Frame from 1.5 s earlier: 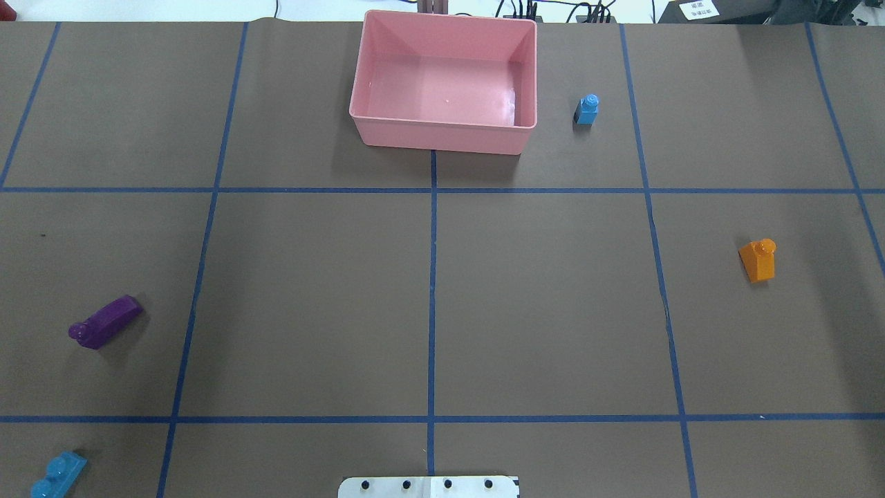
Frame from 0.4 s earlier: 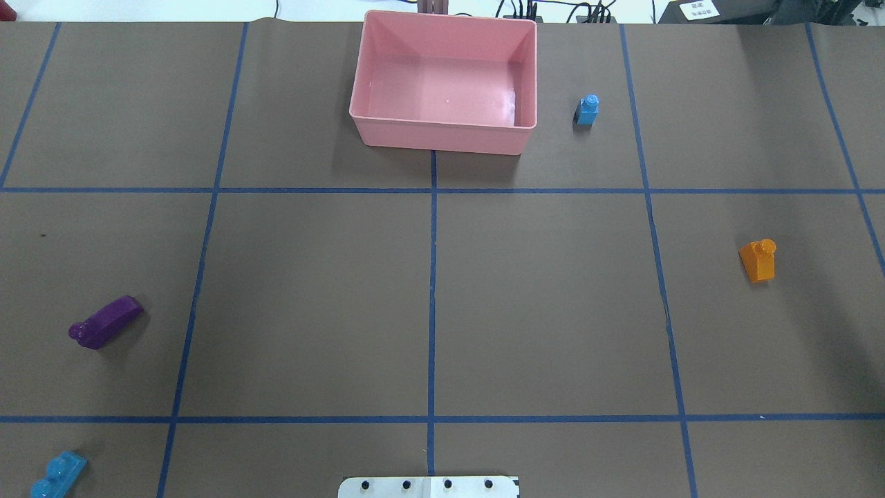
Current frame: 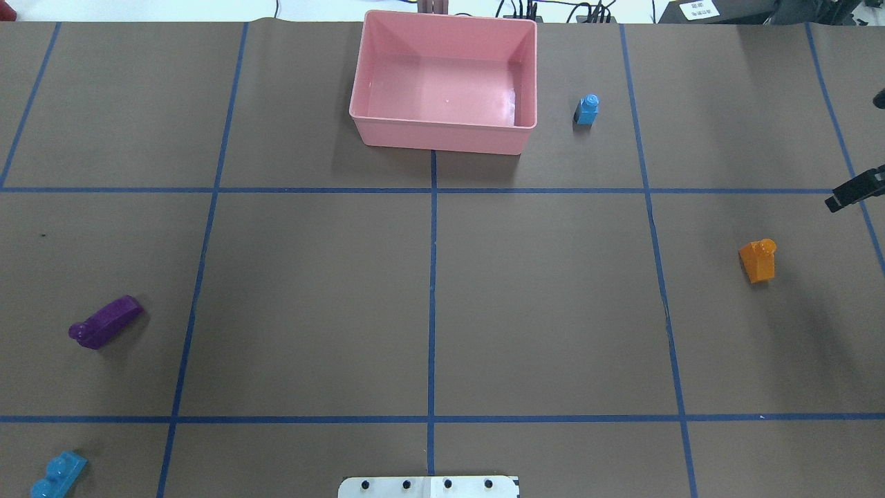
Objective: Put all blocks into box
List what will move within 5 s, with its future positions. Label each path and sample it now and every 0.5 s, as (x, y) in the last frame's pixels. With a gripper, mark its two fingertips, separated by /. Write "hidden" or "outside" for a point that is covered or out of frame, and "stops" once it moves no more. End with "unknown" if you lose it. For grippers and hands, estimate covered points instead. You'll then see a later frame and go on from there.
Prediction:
orange block: (758, 260) (758, 260) (758, 260) (758, 260) (762, 252) (770, 210) (742, 134) (694, 68) (648, 45) (624, 38) (600, 35)
robot's left gripper: outside outside outside outside outside outside outside (35, 278)/(76, 309) (54, 290)/(93, 318) (70, 301)/(108, 329) (96, 311)/(124, 330)
robot's right gripper: (828, 204)/(876, 188) (759, 224)/(804, 210) (744, 247)/(788, 234) (737, 262)/(775, 250) (742, 258)/(758, 254) (755, 211)/(774, 208) (730, 131)/(750, 130) (678, 60)/(698, 62) (618, 44)/(639, 47) (599, 38)/(621, 41) (588, 31)/(609, 35)

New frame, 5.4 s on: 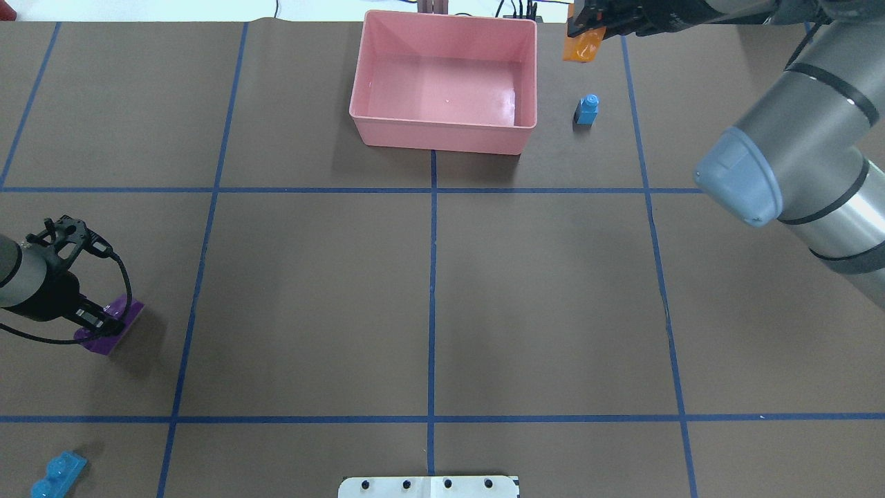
orange block: (584, 35) (526, 36) (480, 43) (461, 61) (436, 82) (426, 91) stops
purple block: (109, 325) (111, 320) (114, 312) (140, 273) (189, 210) (273, 121) (329, 88) (374, 72) (411, 60) stops
robot's left gripper: (106, 320)/(120, 330) (107, 320)/(121, 329) (112, 309)/(127, 317) (123, 277)/(139, 282) (188, 214)/(206, 212) (265, 122)/(283, 111) (351, 71)/(366, 53) (399, 58)/(410, 40) (394, 68)/(404, 51) stops
robot's right gripper: (563, 32)/(585, 35) (491, 37)/(513, 39) (468, 36)/(487, 37) (452, 47)/(470, 47) (429, 23)/(475, 24) (509, 30)/(560, 21) (602, 75)/(646, 54) (616, 94)/(656, 73) (585, 100)/(624, 81) (572, 104)/(612, 86) (570, 112)/(609, 96)

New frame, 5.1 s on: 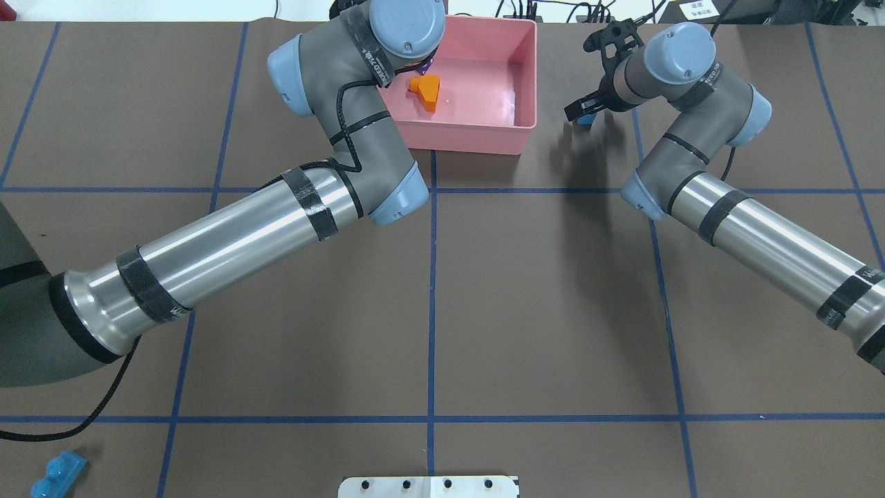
purple block: (418, 61) (404, 88) (394, 108) stops
small blue block: (586, 109) (585, 110) (586, 98) (591, 43) (552, 14) (505, 27) (489, 46) (475, 86) (467, 109) stops
robot's left gripper: (398, 62)/(409, 45) (392, 62)/(408, 40) (393, 71)/(428, 27) (368, 103)/(415, 66) (273, 170)/(334, 153) (189, 226)/(254, 225) (114, 285)/(178, 297) (67, 351)/(126, 365) (37, 405)/(92, 422) (18, 437)/(72, 460) (8, 463)/(59, 491)
robot's right gripper: (570, 113)/(609, 97) (565, 114)/(595, 103) (570, 102)/(585, 97) (574, 46)/(590, 42) (543, 3)/(560, 3) (485, 24)/(503, 24) (471, 48)/(489, 47) (454, 44)/(492, 43) (437, 28)/(487, 29) (447, 14)/(501, 17) outside/(551, 7)

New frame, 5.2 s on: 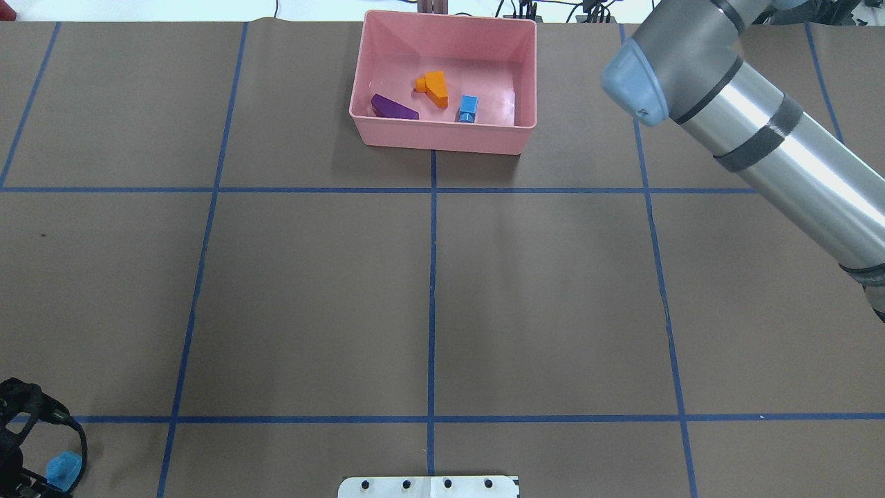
long blue block: (57, 479) (57, 479) (58, 480) (79, 478) (100, 477) (131, 435) (167, 373) (201, 314) (252, 266) (303, 219) (354, 172)
robot's left gripper: (11, 471)/outside (17, 487)/outside (30, 497)/outside outside outside (122, 449)/(141, 454) (161, 385)/(179, 387) (198, 321)/(215, 322) (215, 298)/(232, 298) (275, 244)/(292, 242) (349, 185)/(368, 179)
robot's right gripper: (521, 3)/(578, 8) (596, 15)/(655, 13) (641, 12)/(698, 9) (699, 11)/(754, 5) (771, 56)/(821, 45) (809, 150)/(859, 139) (839, 237)/outside outside outside outside outside

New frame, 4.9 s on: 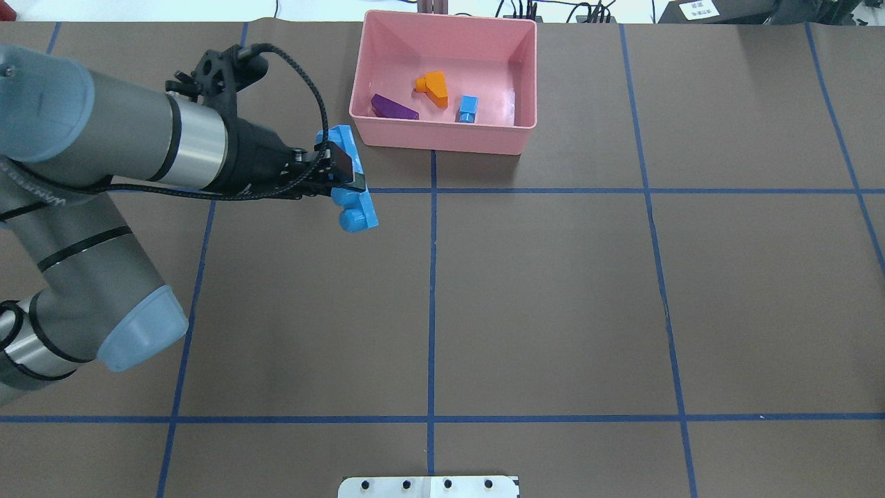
long blue block: (347, 178) (398, 128) (453, 70) (498, 39) (516, 19) (493, 25) hidden hidden hidden hidden (430, 109)
robot's left gripper: (341, 193)/(359, 187) (394, 139)/(415, 131) (444, 85)/(465, 76) (493, 49)/(515, 37) (506, 29)/(525, 11) (470, 33)/(482, 13) (438, 50)/(445, 31) (444, 108)/(463, 69) (454, 118)/(479, 67) (416, 122)/(447, 71) (334, 160)/(379, 120)
robot's right gripper: outside outside outside outside outside outside outside outside outside (821, 48)/(840, 47) (666, 32)/(687, 30)

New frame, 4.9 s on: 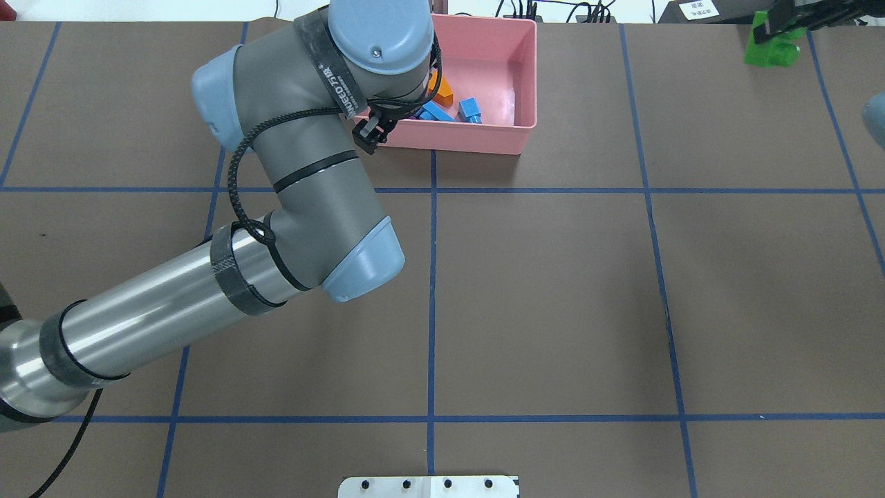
green block: (773, 40) (664, 41) (556, 42) (459, 45) (471, 68) (482, 92) (488, 103) stops
robot's left gripper: (346, 152)/(389, 110) (251, 205)/(310, 183) (172, 218)/(236, 210) (135, 220)/(201, 218) (76, 207)/(144, 215) outside/(65, 205) outside outside outside outside outside
robot's right gripper: (690, 33)/(710, 31) (536, 33)/(557, 32) (463, 24)/(483, 23) (442, 30)/(466, 29) (432, 12)/(485, 14) (546, 1)/outside (725, 23)/(778, 9) (860, 105)/outside outside outside outside

